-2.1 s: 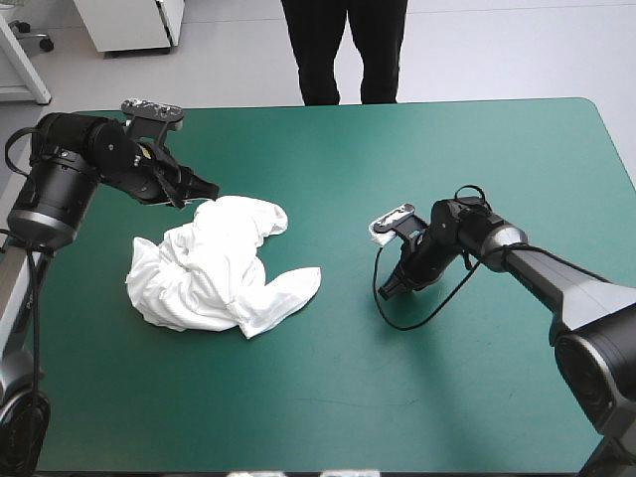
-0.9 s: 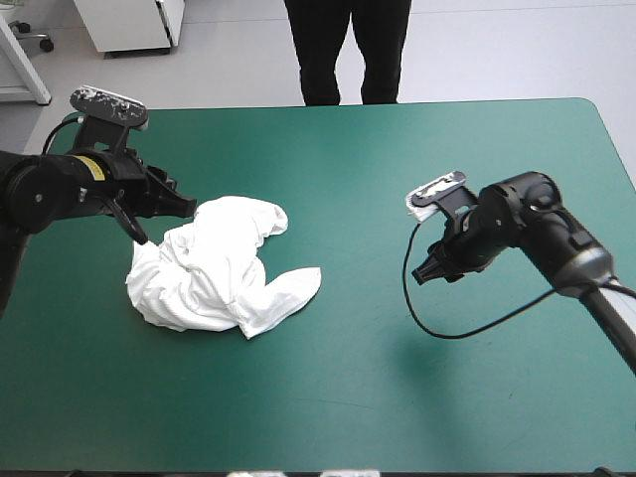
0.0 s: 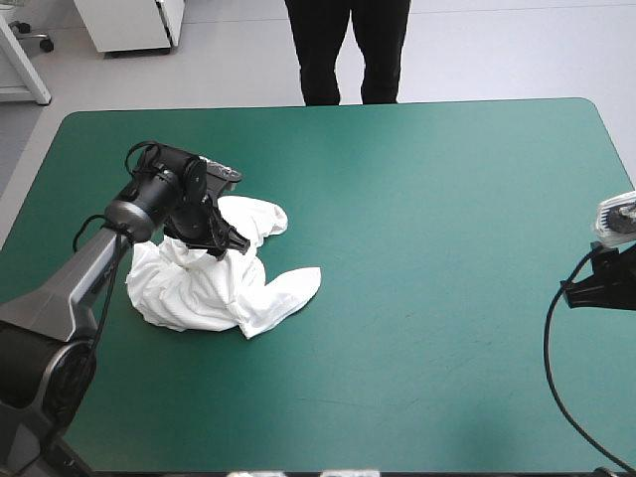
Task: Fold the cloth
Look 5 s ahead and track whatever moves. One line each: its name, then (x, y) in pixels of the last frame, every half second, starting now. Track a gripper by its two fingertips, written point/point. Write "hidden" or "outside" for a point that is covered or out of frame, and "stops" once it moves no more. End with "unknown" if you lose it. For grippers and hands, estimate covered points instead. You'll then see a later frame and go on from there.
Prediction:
white T-shirt: (219, 268) (221, 268) (270, 276) (347, 287) (352, 285) stops
left gripper: (194, 246)/(223, 255) (205, 264)/(225, 267) (276, 268)/(281, 269) (357, 261)/(366, 265) (347, 231)/(366, 238) (311, 208)/(336, 218) (233, 197)/(257, 207) (251, 220)/(274, 234) (262, 242)/(283, 252) (268, 251)/(278, 256) (275, 254)/(279, 256)
right gripper: (599, 260)/(604, 276) (605, 256)/(610, 272) (620, 249)/(624, 265) (627, 244)/(631, 260) (617, 242)/(622, 260) (596, 243)/(602, 263) (557, 248)/(563, 270) (554, 247)/(560, 272) (549, 257)/(556, 285) (533, 272)/(543, 301) (497, 319)/(511, 343)

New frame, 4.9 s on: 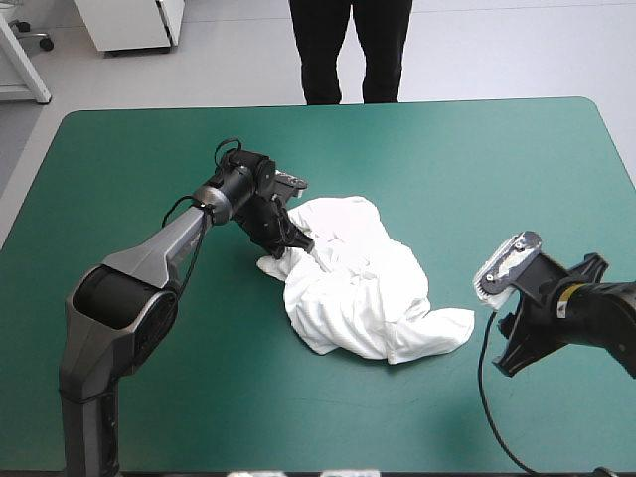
white T-shirt: (355, 284) (355, 284) (355, 280) (355, 276) (356, 272) (365, 241) (364, 224) (332, 267) (340, 274) (343, 280) (340, 287)
left gripper: (275, 254)/(279, 256) (275, 254)/(279, 256) (271, 241)/(275, 243) (267, 226)/(271, 228) (262, 212)/(267, 214) (146, 104)/(151, 108) (42, 8)/(47, 14) outside outside (162, 121)/(172, 127) (173, 141)/(189, 146)
right gripper: (507, 323)/(521, 347) (450, 299)/(468, 324) (449, 282)/(462, 300) (449, 266)/(458, 277) (449, 250)/(454, 254) outside outside outside outside (508, 95)/(512, 106) (492, 103)/(498, 121)

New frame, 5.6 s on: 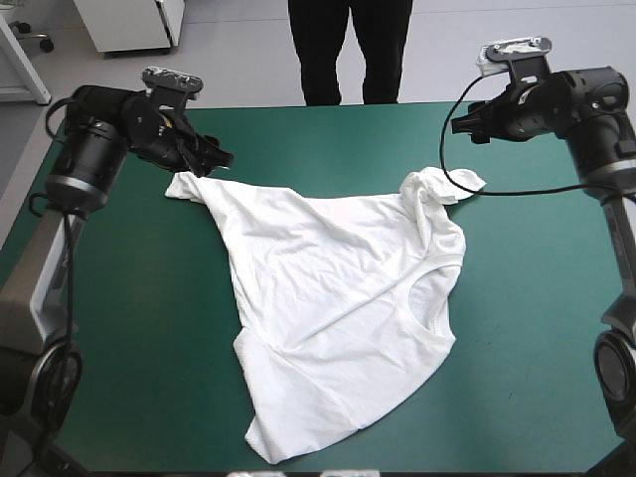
white T-shirt: (337, 294) (337, 294) (337, 294) (337, 294) (337, 293) (337, 292) (337, 291) (334, 284) (330, 267) (321, 220) (312, 173)
left gripper: (186, 164)/(210, 168) (191, 173)/(213, 185) (206, 311)/(227, 321) (230, 341)/(253, 352) (236, 347)/(254, 355) (239, 348)/(250, 353) (242, 347)/(247, 349) (240, 325)/(245, 328) (238, 308)/(243, 311) outside outside
right gripper: (474, 111)/(481, 139) (493, 133)/(507, 164) (518, 210)/(532, 244) (503, 226)/(520, 257) (482, 237)/(500, 260) (461, 248)/(480, 260) (440, 257)/(460, 260) (444, 254)/(455, 256) (446, 251)/(451, 253) outside outside

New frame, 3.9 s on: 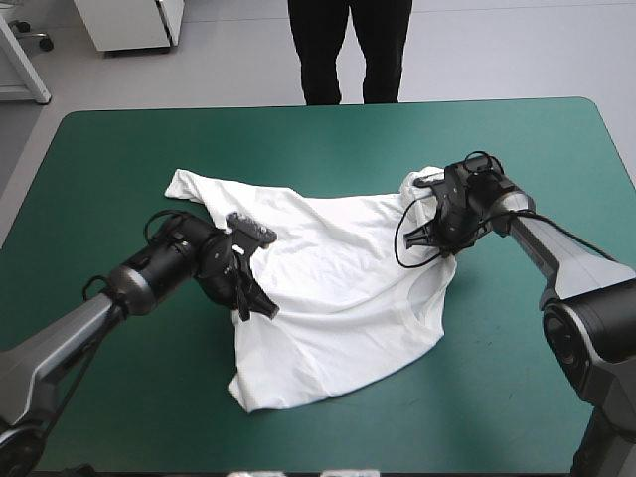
white T-shirt: (332, 278) (323, 231) (314, 184) (331, 187) (367, 248) (356, 249) (353, 252) (351, 259) stops
left gripper: (238, 308)/(243, 311) outside outside outside (142, 96)/(149, 105) (249, 146)/(254, 150) (271, 140)/(280, 143) (269, 152)/(290, 154) (237, 150)/(261, 153) (195, 184)/(218, 189) (197, 263)/(219, 268)
right gripper: (446, 251)/(451, 253) outside outside outside (567, 24)/(573, 31) (454, 59)/(458, 65) (430, 94)/(435, 103) (425, 112)/(433, 132) (452, 96)/(461, 121) (465, 141)/(477, 172) (476, 232)/(498, 264)

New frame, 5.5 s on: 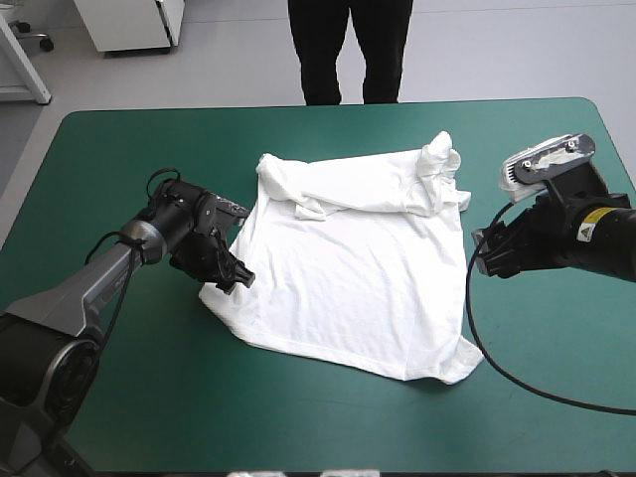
white T-shirt: (351, 261) (351, 261) (351, 261) (351, 261) (351, 261) (322, 210) (292, 194) (303, 197) (316, 201) (326, 172) (343, 36)
left gripper: (206, 281)/(230, 291) (224, 291)/(234, 296) (227, 294)/(233, 296) (228, 294)/(233, 296) (228, 294)/(233, 296) (175, 175)/(179, 181) (85, 61)/(89, 70) outside outside outside outside
right gripper: (481, 240)/(503, 273) (475, 284)/(494, 315) (462, 346)/(483, 373) (455, 364)/(470, 379) (449, 369)/(456, 372) (451, 208)/(455, 214) (556, 45)/(560, 53) outside outside outside outside

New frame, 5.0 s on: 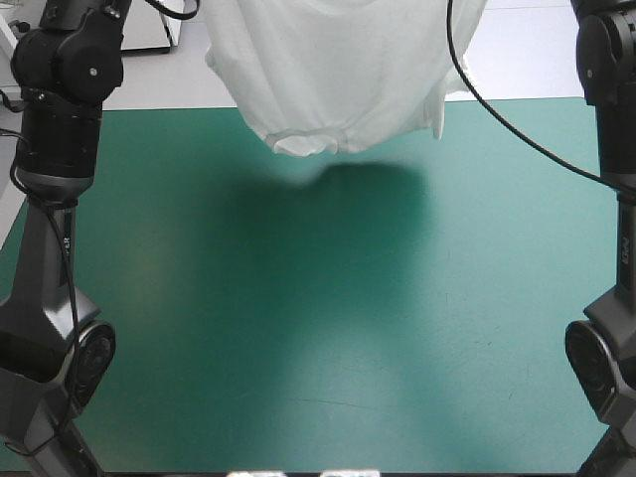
white T-shirt: (343, 35) (350, 86) (359, 149) (356, 199) (359, 247) (361, 277) (362, 284) stops
left gripper: outside (224, 2)/(229, 6) (232, 126)/(236, 131) (230, 230)/(234, 235) (233, 317)/(237, 322) (210, 371)/(214, 375) (205, 379)/(212, 383) (199, 332)/(221, 337) (206, 218)/(230, 222) (210, 234)/(236, 239) (218, 244)/(244, 249)
right gripper: outside (455, 8)/(460, 12) (469, 137)/(473, 142) (478, 231)/(482, 236) (489, 314)/(493, 319) (507, 386)/(511, 391) (512, 395)/(519, 403) (507, 332)/(521, 362) (490, 228)/(498, 259) (470, 207)/(478, 236) (464, 208)/(473, 236)

